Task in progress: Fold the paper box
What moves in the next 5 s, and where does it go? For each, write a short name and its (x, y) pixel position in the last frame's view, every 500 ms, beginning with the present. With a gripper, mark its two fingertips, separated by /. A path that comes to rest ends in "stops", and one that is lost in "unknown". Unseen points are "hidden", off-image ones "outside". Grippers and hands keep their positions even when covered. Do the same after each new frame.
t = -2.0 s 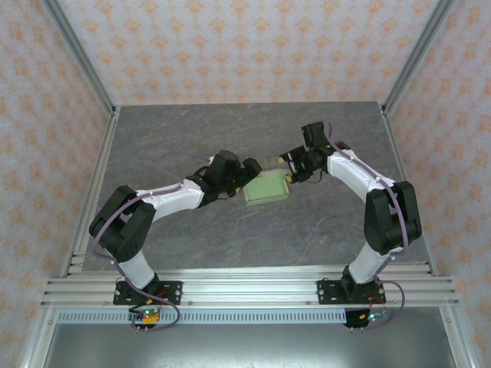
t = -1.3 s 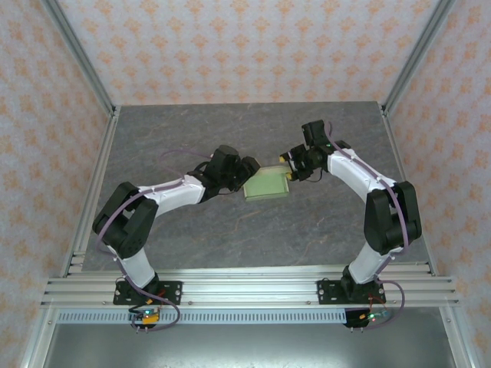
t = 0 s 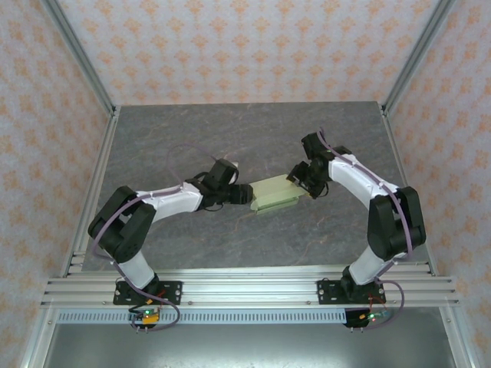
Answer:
light green paper box: (275, 194) (277, 195) (274, 193) (271, 189) (270, 184) (269, 179) (269, 175) (271, 179) (273, 182) (272, 186) (270, 190)
robot's left gripper: (232, 193)/(249, 194) (229, 189)/(247, 191) (238, 192)/(254, 193) (238, 189)/(250, 189) (238, 185)/(246, 183) (238, 185)/(246, 184) (226, 171)/(243, 176) (245, 178)/(258, 202) (251, 185)/(257, 198) (251, 189)/(254, 198) (251, 191)/(253, 200)
robot's right gripper: (292, 182)/(306, 192) (297, 191)/(313, 198) (292, 191)/(306, 197) (295, 183)/(310, 191) (284, 189)/(298, 195) (272, 177)/(282, 186) (274, 170)/(279, 179) (276, 180)/(280, 191) (274, 180)/(278, 192) (281, 172)/(292, 189) (293, 175)/(304, 177)

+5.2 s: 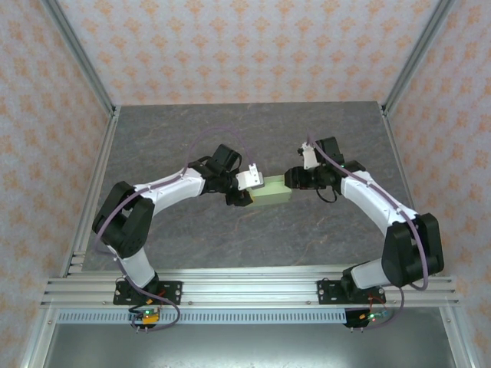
light green paper box: (269, 191) (269, 189) (268, 189) (265, 183) (262, 176) (262, 176) (264, 180) (266, 182) (270, 182) (273, 182) (275, 183)
robot's left gripper: (251, 190)/(252, 199) (250, 189)/(252, 199) (249, 188)/(252, 199) (243, 181)/(251, 196) (226, 176)/(244, 188) (231, 152)/(239, 155) (246, 159)/(250, 161) (244, 169)/(248, 170) (247, 171)/(248, 172) (253, 172)/(253, 172) (256, 175)/(256, 175)
robot's right gripper: (287, 180)/(297, 180) (286, 178)/(291, 178) (287, 178)/(289, 178) (289, 181)/(291, 181) (288, 179)/(289, 179) (288, 175)/(290, 175) (289, 175)/(291, 175) (290, 174)/(292, 174) (292, 173)/(293, 174) (295, 172)/(298, 172) (297, 171)/(299, 172)

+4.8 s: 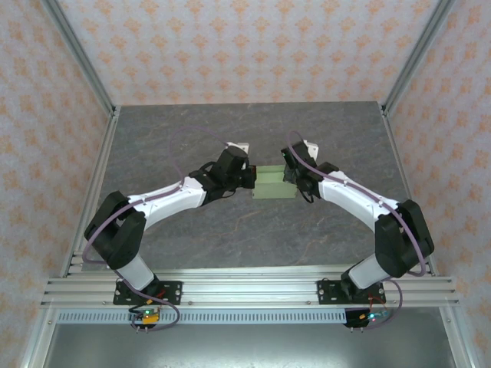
robot's left gripper: (254, 173)/(254, 173) (257, 177)/(257, 177) (256, 177)/(256, 177) (255, 176)/(255, 176) (255, 176)/(255, 176) (255, 176)/(255, 176) (255, 177)/(255, 177) (253, 178)/(254, 178) (248, 177)/(248, 177) (247, 178)/(250, 178) (231, 168)/(253, 169)
robot's right gripper: (296, 171)/(298, 171) (299, 175)/(301, 175) (297, 176)/(301, 178) (296, 176)/(306, 178) (296, 177)/(306, 180) (298, 175)/(301, 176) (301, 179)/(303, 179) (298, 183)/(305, 184) (300, 168)/(315, 186) (284, 165)/(285, 175) (283, 165)/(285, 173)

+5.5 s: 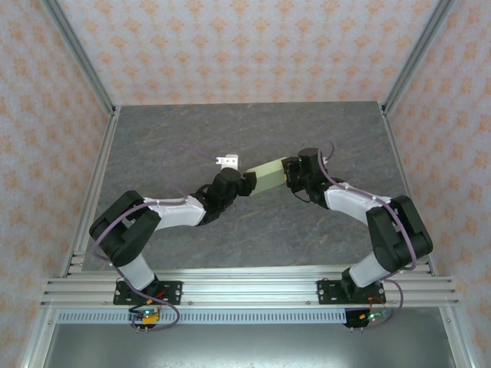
light green paper box: (269, 176) (269, 176) (268, 176) (267, 178) (263, 184) (264, 187) (259, 176) (251, 158) (248, 150) stops
robot's left gripper: (236, 174)/(251, 174) (236, 173)/(250, 173) (236, 173)/(250, 173) (238, 173)/(252, 174) (234, 178)/(254, 183) (192, 158)/(216, 156) (149, 182)/(174, 169) (139, 181)/(166, 169) (144, 166)/(173, 163) (137, 172)/(166, 168) (148, 175)/(175, 173)
robot's right gripper: (284, 164)/(285, 172) (282, 157)/(286, 172) (283, 146)/(290, 170) (274, 159)/(286, 180) (271, 171)/(278, 185) (275, 174)/(280, 196) (268, 181)/(273, 203) (263, 148)/(254, 170) (317, 136)/(333, 153) (349, 179)/(377, 190) (338, 176)/(363, 184)

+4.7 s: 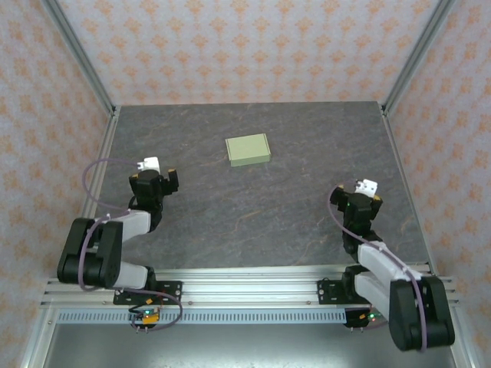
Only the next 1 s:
robot's right gripper: (343, 186)/(370, 195) (335, 171)/(360, 178) (333, 167)/(358, 173)

